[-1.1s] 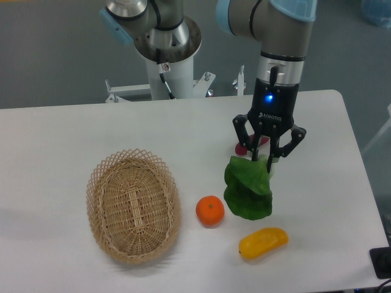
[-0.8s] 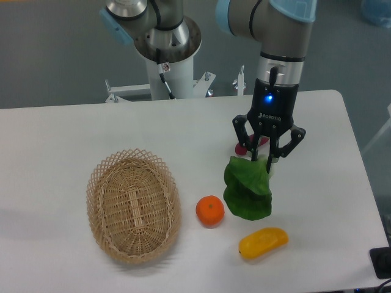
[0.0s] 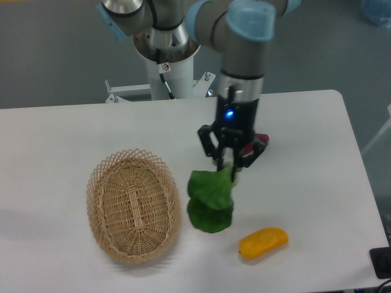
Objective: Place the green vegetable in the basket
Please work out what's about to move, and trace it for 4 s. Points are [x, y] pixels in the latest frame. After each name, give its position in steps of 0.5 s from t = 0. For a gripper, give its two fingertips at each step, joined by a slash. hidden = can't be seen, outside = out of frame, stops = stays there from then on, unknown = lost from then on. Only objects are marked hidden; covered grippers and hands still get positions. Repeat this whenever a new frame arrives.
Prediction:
green bok choy: [211, 198] [157, 222] [126, 217] [127, 216] [128, 214] stops
gripper: [233, 179]/[218, 175] [181, 196]/[168, 192] [151, 196]/[141, 191] [148, 195]/[140, 189] [155, 197]/[131, 181] [158, 201]/[132, 188] [211, 188]/[178, 178] [276, 162]/[241, 145] [321, 133]/[287, 113]

